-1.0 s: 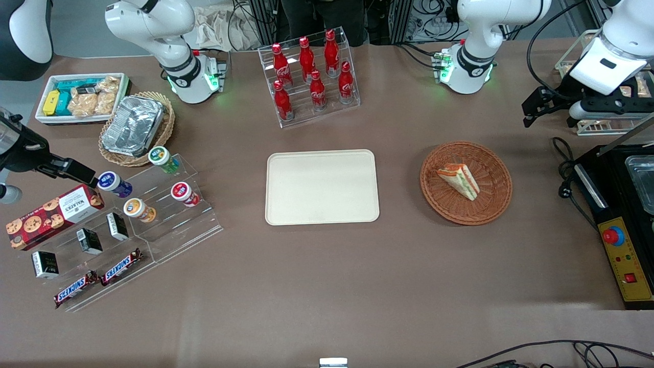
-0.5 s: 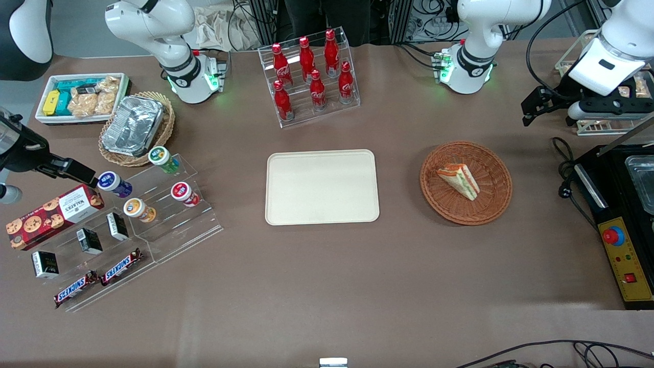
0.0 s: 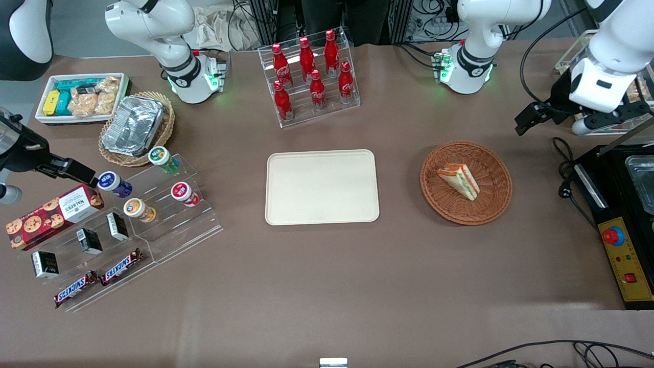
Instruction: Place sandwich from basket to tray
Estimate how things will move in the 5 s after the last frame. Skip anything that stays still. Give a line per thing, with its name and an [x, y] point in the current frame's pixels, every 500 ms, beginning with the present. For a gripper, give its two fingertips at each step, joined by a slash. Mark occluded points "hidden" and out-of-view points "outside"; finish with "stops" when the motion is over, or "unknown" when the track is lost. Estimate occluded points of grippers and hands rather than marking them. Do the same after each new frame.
triangular sandwich: [461, 180] [461, 180] [461, 180] [461, 180] [461, 180] [461, 180] [466, 176] [473, 166] [463, 155] [408, 158] [369, 172]
gripper: [520, 133]/[553, 123] [492, 146]/[516, 125] [469, 172]/[488, 151] [461, 179]/[478, 159] [454, 186]/[470, 167] [456, 183]/[465, 172] [460, 179]/[465, 175] [481, 156]/[486, 152] [459, 143]/[466, 141] [398, 142]/[404, 141] [361, 158]/[367, 158]

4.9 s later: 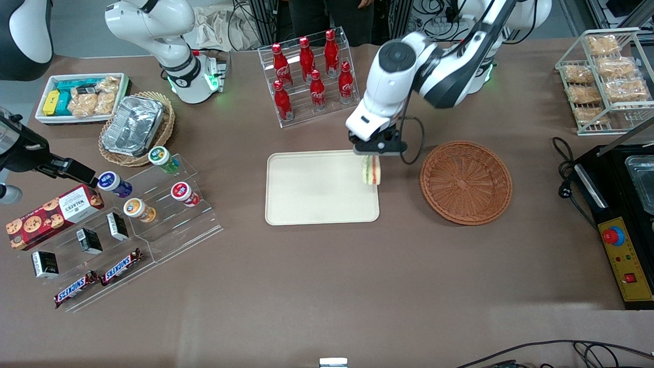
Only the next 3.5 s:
triangular sandwich: [372, 169] [358, 183] stops
gripper: [365, 153]/[371, 153] [354, 169]/[359, 169] [354, 177]/[359, 177] [350, 178]/[366, 178] [367, 174]/[397, 169] [427, 167]/[462, 161] [487, 151]/[526, 147] [507, 138]/[547, 137]

